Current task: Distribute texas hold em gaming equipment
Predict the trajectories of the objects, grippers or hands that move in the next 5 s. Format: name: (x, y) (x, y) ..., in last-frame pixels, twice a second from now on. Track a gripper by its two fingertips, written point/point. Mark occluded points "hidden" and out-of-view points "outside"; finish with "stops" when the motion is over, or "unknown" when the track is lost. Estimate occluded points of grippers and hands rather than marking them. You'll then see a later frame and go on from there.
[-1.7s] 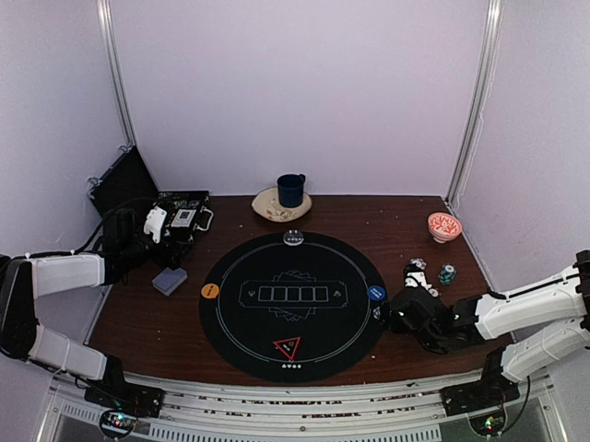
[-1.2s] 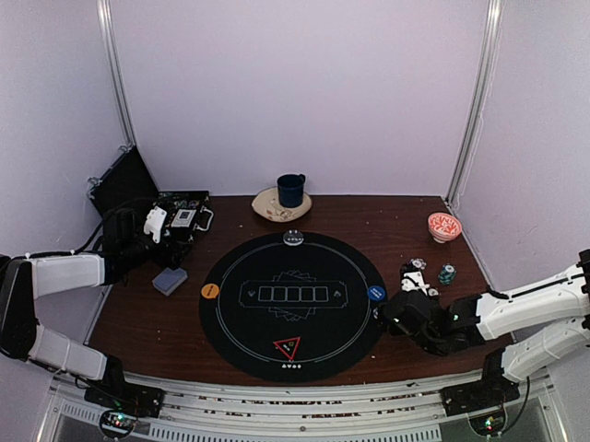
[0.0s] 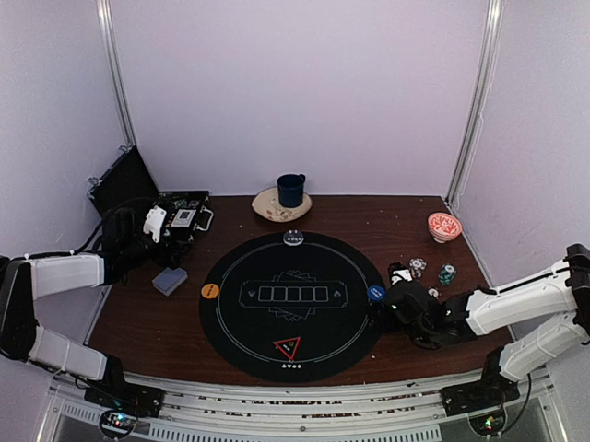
right gripper: (370, 322)/(370, 305) (367, 327)/(367, 309) (363, 329)/(363, 310) (359, 330)/(358, 310) (356, 312)/(355, 289) (384, 273)/(385, 250) (398, 264)/(400, 242) (398, 265)/(401, 244) (398, 267)/(402, 245) (400, 269)/(403, 248) (402, 270)/(405, 250)

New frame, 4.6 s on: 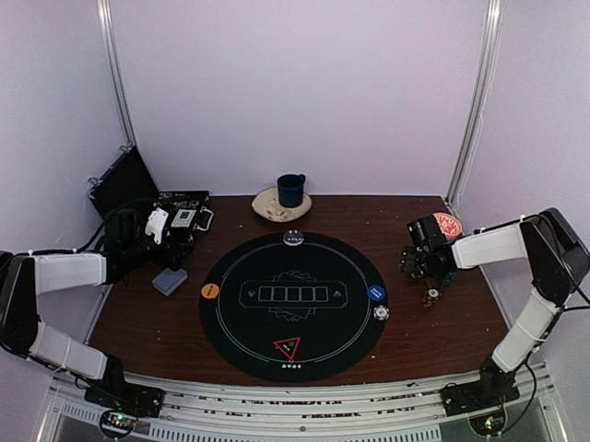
right gripper: (400, 270)/(404, 249) (403, 270)/(406, 250) (404, 270)/(407, 251) (404, 270)/(407, 251) (405, 269)/(407, 250) (391, 261)/(394, 241) (353, 247)/(354, 227) (328, 247)/(327, 229) (317, 252)/(316, 234) (309, 247)/(308, 232) (305, 247)/(304, 232)

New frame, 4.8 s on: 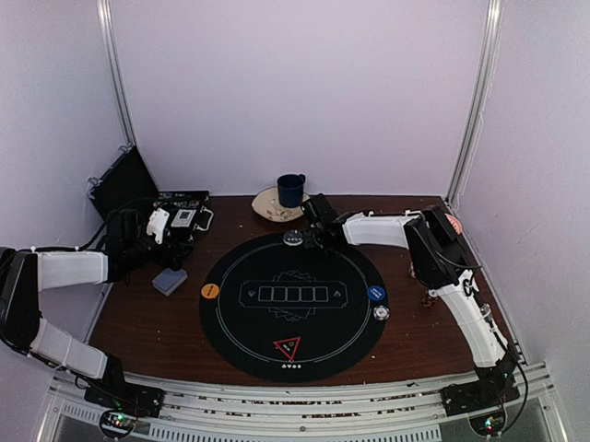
right gripper: (305, 247)/(304, 232) (303, 248)/(302, 232) (303, 248)/(302, 232) (302, 248)/(301, 232) (302, 248)/(301, 231) (302, 245)/(301, 227) (313, 232)/(311, 211) (345, 227)/(345, 203) (380, 254)/(382, 232) (400, 268)/(404, 249) (401, 268)/(406, 250)

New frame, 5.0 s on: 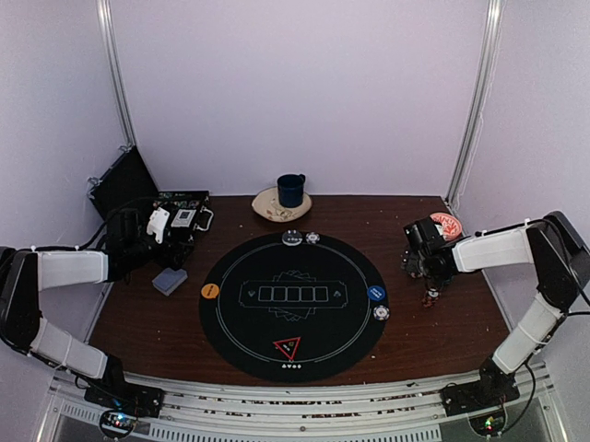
left gripper: (194, 250)/(206, 208) (194, 250)/(206, 208) (195, 250)/(206, 208) (195, 250)/(206, 208) (195, 250)/(206, 208) (195, 250)/(206, 208) (194, 249)/(206, 207) (193, 248)/(205, 205) (192, 246)/(204, 202) (192, 243)/(205, 199) (192, 240)/(206, 196)
right gripper: (401, 268)/(406, 250) (399, 273)/(403, 255) (398, 275)/(402, 257) (402, 276)/(404, 259) (402, 275)/(404, 258) (401, 270)/(404, 254) (374, 272)/(376, 255) (320, 280)/(319, 262) (266, 287)/(263, 268) (258, 281)/(253, 259) (272, 268)/(266, 242)

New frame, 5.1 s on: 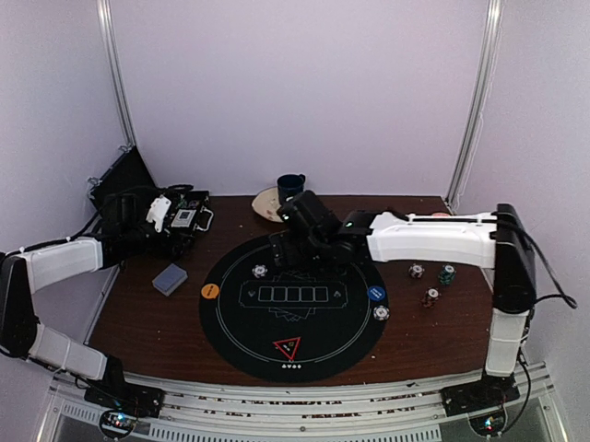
left gripper: (192, 239)/(206, 195) (231, 259)/(242, 207) (247, 268)/(266, 217) (256, 273)/(279, 226) (258, 277)/(286, 235) (260, 277)/(291, 235) (263, 276)/(295, 234) (262, 276)/(296, 235) (260, 275)/(293, 235) (254, 275)/(286, 234) (249, 273)/(279, 231)
right gripper: (276, 264)/(270, 238) (347, 288)/(343, 262) (385, 305)/(384, 278) (394, 317)/(393, 289) (386, 316)/(384, 288) stops

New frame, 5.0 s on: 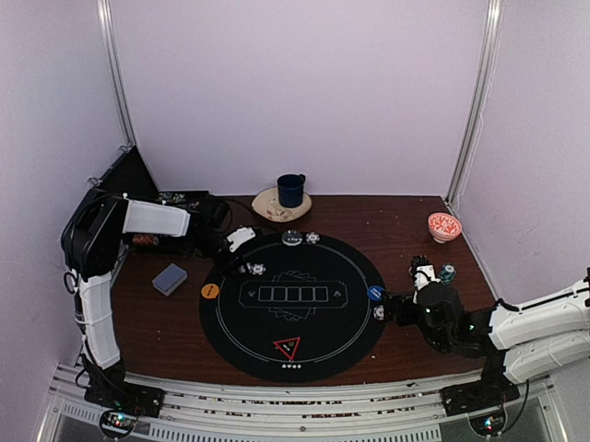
left gripper: (249, 274)/(278, 231) (255, 268)/(285, 227) (258, 273)/(289, 230) (259, 274)/(291, 231) (259, 274)/(291, 231) (260, 273)/(292, 231) (262, 273)/(294, 230) (262, 272)/(296, 231) (260, 270)/(296, 233) (260, 270)/(296, 233) (252, 269)/(287, 231)

